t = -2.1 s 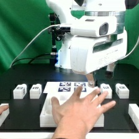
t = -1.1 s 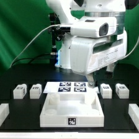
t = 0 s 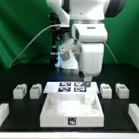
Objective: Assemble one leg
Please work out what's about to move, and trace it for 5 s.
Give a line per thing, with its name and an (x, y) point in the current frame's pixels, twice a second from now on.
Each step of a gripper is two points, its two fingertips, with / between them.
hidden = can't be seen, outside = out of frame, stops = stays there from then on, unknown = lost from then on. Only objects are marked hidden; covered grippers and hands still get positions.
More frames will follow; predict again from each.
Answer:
white square tabletop: (72, 110) (72, 110) (73, 111) (76, 113) (86, 115) (97, 117) (106, 120) stops
gripper: (86, 85)/(82, 78) (71, 99)/(70, 91) (68, 102)/(68, 95) (68, 99)/(68, 98) (68, 99)/(68, 98) (86, 103)/(86, 102) (97, 108)/(96, 107) (97, 108)/(96, 106) (97, 113)/(95, 102) stops

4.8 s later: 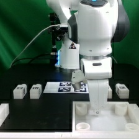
gripper: (97, 113)/(95, 102) (103, 101)/(106, 92) (105, 96)/(118, 89) (117, 92)/(138, 90) (116, 88)/(136, 86) (118, 86)/(138, 85) (116, 88)/(135, 86) (119, 87)/(138, 87) (117, 91)/(135, 90) (121, 91)/(132, 91) (122, 91)/(130, 91)

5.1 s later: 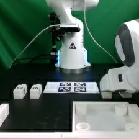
white table leg with tags: (124, 91) (125, 80) (125, 69) (131, 65) (129, 68) (129, 68) (136, 93) (135, 103) (134, 109) (133, 112) (133, 112)
gripper: (122, 91)/(130, 91) (123, 89)/(131, 88) (122, 68)/(132, 67) (127, 59)/(137, 58) (124, 58)/(136, 57) (122, 58)/(134, 56) (129, 84)/outside (127, 96)/outside (126, 99)/(138, 97) (124, 103)/(137, 102) (122, 105)/(138, 103)

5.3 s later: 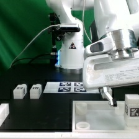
gripper: (117, 106)/outside (116, 106)/outside (120, 97)/outside (117, 98)/outside (117, 98)/outside (119, 106)/outside (123, 106)/outside (124, 107)/(138, 107) (122, 105)/(131, 108) (128, 104)/(129, 109) (126, 103)/outside

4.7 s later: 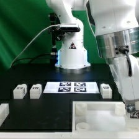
gripper: (127, 104)/(130, 109) (124, 103)/outside (119, 107)/outside (127, 107)/outside (131, 106)/(136, 112) (131, 107)/(136, 112) (122, 108)/outside (121, 111)/outside (128, 110)/outside (135, 110)/outside (134, 109)/outside

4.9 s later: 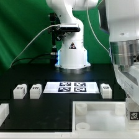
gripper: (134, 109)/outside (128, 106)/outside (124, 110)/outside (130, 111)/outside (125, 110)/(138, 113) (133, 107)/(135, 113) (130, 106)/outside (121, 108)/outside (121, 110)/outside (128, 109)/outside (135, 109)/(137, 115)

